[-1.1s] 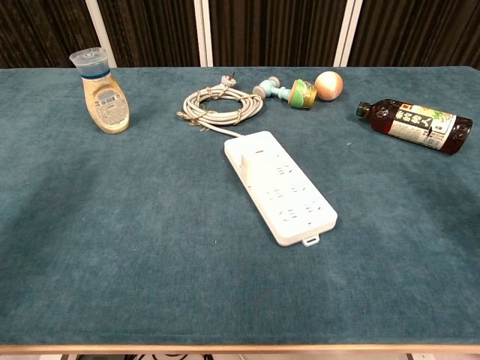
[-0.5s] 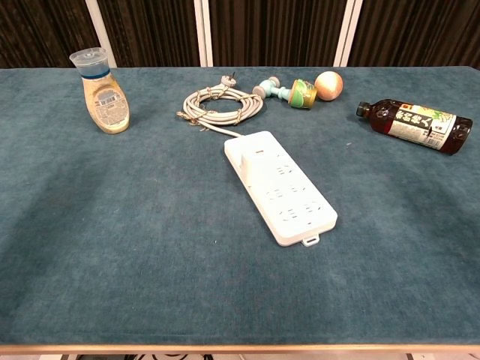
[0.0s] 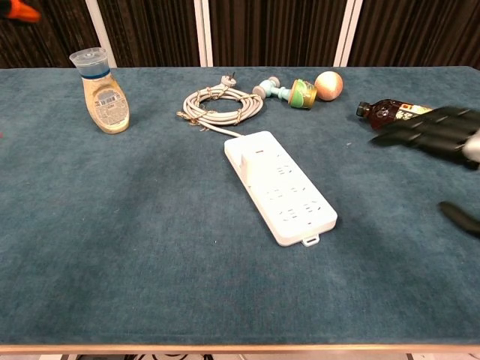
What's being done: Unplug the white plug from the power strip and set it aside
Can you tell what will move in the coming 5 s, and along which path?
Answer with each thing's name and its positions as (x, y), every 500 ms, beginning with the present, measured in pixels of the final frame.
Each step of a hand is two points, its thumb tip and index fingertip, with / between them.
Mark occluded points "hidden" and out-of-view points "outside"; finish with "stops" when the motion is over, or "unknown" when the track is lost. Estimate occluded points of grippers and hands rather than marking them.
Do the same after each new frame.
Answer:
left robot hand: (1, 135)/(39, 17) (116, 153)/(164, 54) (190, 177)/(242, 93) (213, 188)/(262, 118) (227, 193)/(276, 136) (237, 191)/(283, 142) (242, 187)/(276, 146) (251, 188)/(278, 153) (256, 187)/(277, 160) stops
right robot hand: (440, 205)/(371, 142) (354, 241)/(293, 192) (329, 255)/(276, 210) (330, 262)/(277, 216) (335, 265)/(281, 218) (337, 265)/(283, 219) (339, 266)/(285, 219) (342, 266)/(288, 219) (344, 266)/(290, 219) stops

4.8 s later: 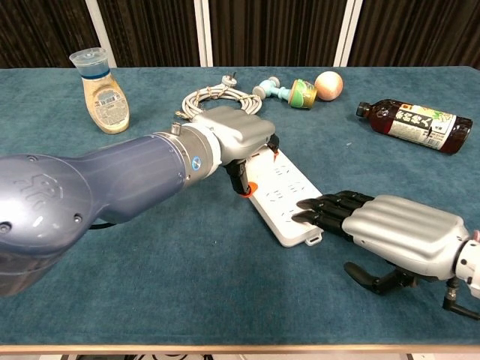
white plug adapter: (257, 167) (258, 167) (260, 166) (257, 166) (257, 165) (263, 159) (271, 152) (257, 115) (182, 118) (101, 173) (121, 175)
left robot hand: (257, 186)/(275, 160) (258, 186)/(275, 160) (263, 186)/(276, 164) (259, 184)/(273, 161) (257, 182)/(273, 156) (262, 177)/(279, 150) (275, 172)/(287, 151) (261, 136)/(272, 115) (187, 138)/(198, 117) (126, 167)/(152, 110) (45, 166)/(69, 86)
right robot hand: (345, 265)/(292, 218) (344, 265)/(292, 218) (344, 265)/(292, 218) (344, 269)/(291, 219) (343, 272)/(290, 221) (341, 273)/(289, 221) (341, 274)/(288, 222) (341, 270)/(289, 220) (347, 206)/(301, 155) (380, 172)/(339, 106) outside

